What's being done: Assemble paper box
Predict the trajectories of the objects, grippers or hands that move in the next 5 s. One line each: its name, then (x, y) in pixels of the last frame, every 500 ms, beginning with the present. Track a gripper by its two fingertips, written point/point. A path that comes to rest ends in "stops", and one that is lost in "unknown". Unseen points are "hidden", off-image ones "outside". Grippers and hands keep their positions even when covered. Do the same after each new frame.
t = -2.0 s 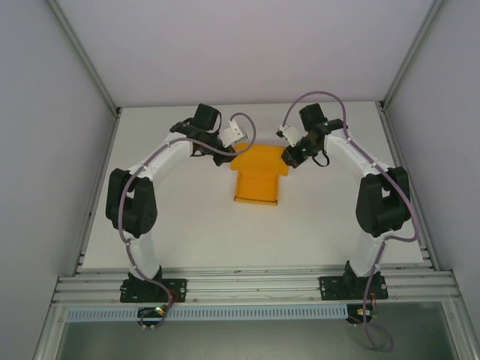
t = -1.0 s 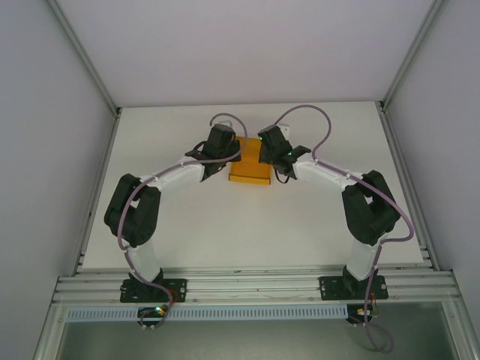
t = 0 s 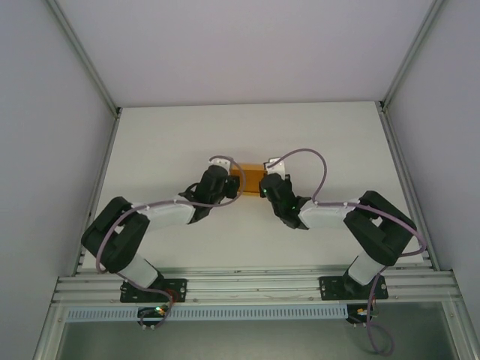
orange paper box: (248, 180) (243, 184) (243, 187) (244, 189) (243, 192) (242, 190) (243, 186) (244, 183) (263, 182) (269, 182) (270, 183)
robot's left gripper: (231, 175)/(236, 175) (210, 176)/(236, 181) (207, 170)/(229, 165) (224, 177)/(234, 173) (225, 181)/(230, 179) (222, 180)/(225, 178) (221, 180)/(224, 178) (212, 176)/(226, 170) (239, 167)/(254, 192) (242, 171)/(251, 198) (248, 176)/(253, 191)
robot's right gripper: (271, 172)/(271, 172) (268, 178)/(268, 178) (266, 183)/(267, 183) (264, 198)/(272, 194) (264, 214)/(287, 202) (265, 184)/(285, 188) (246, 184)/(257, 189) (250, 179)/(255, 183) (275, 176)/(280, 184) stops

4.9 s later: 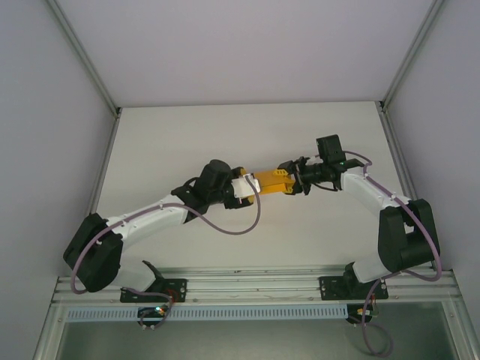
orange paper box: (270, 182) (269, 184) (257, 190) (252, 198) (250, 201) (250, 200) (250, 200) (249, 201) (249, 201) (249, 200) (250, 197)
robot's left gripper: (246, 173)/(252, 193) (248, 179)/(251, 190) (239, 187)/(240, 198) (235, 195)/(237, 206) (236, 195)/(237, 206) (235, 195)/(237, 206) (237, 194)/(239, 205) (237, 190)/(240, 204) (229, 176)/(241, 200) (219, 179)/(239, 197) (225, 174)/(242, 187)
robot's right gripper: (274, 174)/(278, 185) (277, 166)/(284, 191) (282, 167)/(302, 158) (272, 181)/(282, 173) (273, 188)/(279, 183) (272, 185)/(272, 185) stops

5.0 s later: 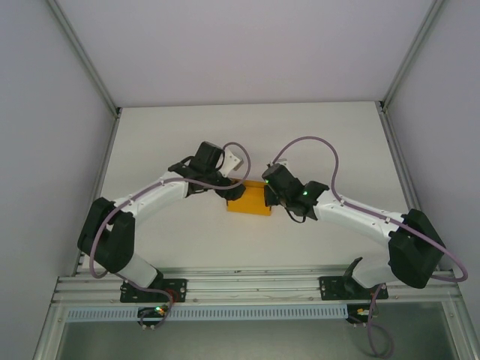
orange paper box: (250, 197) (249, 201) (248, 205) (247, 206) (246, 208) (245, 209) (244, 211) (244, 213) (246, 214) (250, 215) (253, 217)
robot's left gripper: (225, 174)/(242, 187) (228, 182)/(245, 195) (223, 184)/(244, 196) (214, 192)/(227, 198) (216, 195)/(222, 198) (220, 196)/(220, 196) (221, 202)/(221, 202) (220, 203)/(220, 203) (224, 208)/(224, 208) (230, 211)/(230, 211) (232, 210)/(233, 210)
robot's right gripper: (273, 187)/(273, 187) (273, 190)/(273, 190) (271, 194)/(271, 194) (270, 194)/(270, 194) (269, 195)/(269, 195) (268, 196)/(268, 196) (267, 198)/(267, 198) (266, 200)/(266, 200) (270, 202)/(270, 202) (270, 210)/(286, 207) (272, 198)/(292, 197)

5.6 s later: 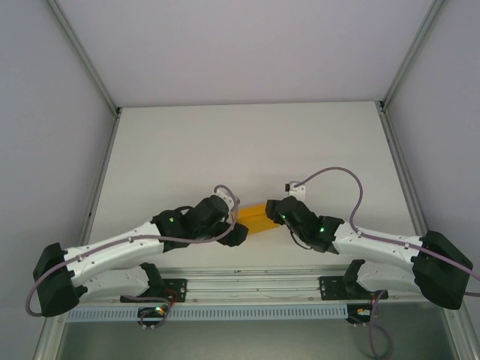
orange paper box: (257, 218) (258, 219) (263, 218) (265, 221) (262, 227) (264, 227) (263, 225) (258, 223) (259, 228) (259, 233) (257, 226)
robot's left gripper: (223, 216)/(244, 227) (226, 212)/(238, 213) (238, 213)/(243, 215) (233, 214)/(247, 221) (227, 206)/(247, 215) (232, 212)/(250, 222) (240, 213)/(249, 219) (237, 200)/(247, 206) (234, 214)/(244, 224) stops
robot's right gripper: (271, 201)/(283, 202) (271, 201)/(281, 201) (277, 197)/(282, 198) (278, 202)/(290, 203) (275, 204)/(293, 203) (285, 206)/(296, 205) (281, 206)/(285, 206) (281, 213)/(288, 211) (277, 221)/(286, 217) (264, 236)/(272, 210) (267, 239)/(266, 214)

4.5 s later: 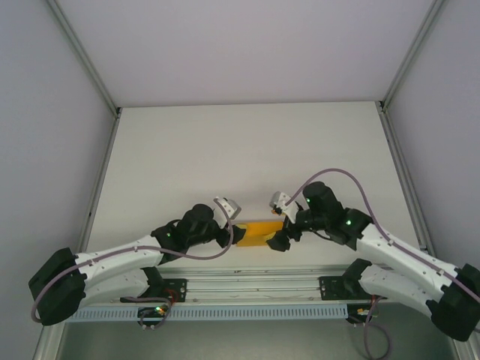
orange paper box: (259, 233) (257, 226) (254, 218) (253, 181) (255, 178) (256, 179) (256, 179) (258, 178) stops
robot's left gripper: (235, 214)/(245, 224) (235, 213)/(245, 224) (223, 206)/(240, 220) (187, 195)/(214, 197) (182, 198)/(208, 197) (189, 200)/(214, 201) (214, 200)/(236, 204) (248, 189)/(266, 194) (252, 186)/(270, 192) stops
robot's right gripper: (264, 236)/(272, 210) (267, 239)/(266, 213) (267, 222)/(267, 211) (266, 184)/(268, 174) (264, 189)/(265, 173) (265, 209)/(266, 183) (266, 160)/(287, 142) (255, 156)/(273, 149) (253, 163)/(268, 159) (254, 165)/(264, 163) (253, 165)/(263, 161)

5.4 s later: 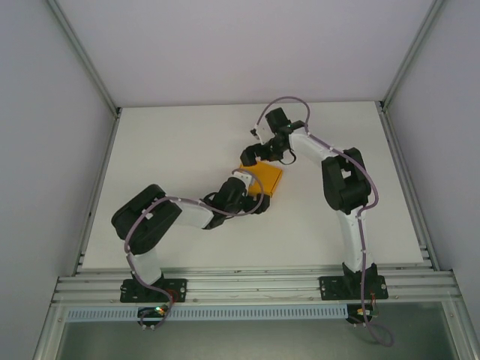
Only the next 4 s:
robot's left gripper: (248, 191)/(268, 195) (249, 192)/(269, 197) (257, 189)/(277, 195) (258, 188)/(278, 194) (257, 188)/(278, 194) (251, 191)/(272, 197) (157, 160)/(186, 154) (133, 188)/(159, 182) (135, 181)/(160, 176)
robot's right gripper: (245, 162)/(263, 157) (253, 158)/(272, 153) (257, 164)/(274, 161) (250, 166)/(267, 164) (251, 164)/(269, 161) (256, 149)/(276, 145) (301, 135)/(327, 132) (321, 180)/(348, 179) (319, 162)/(345, 161)

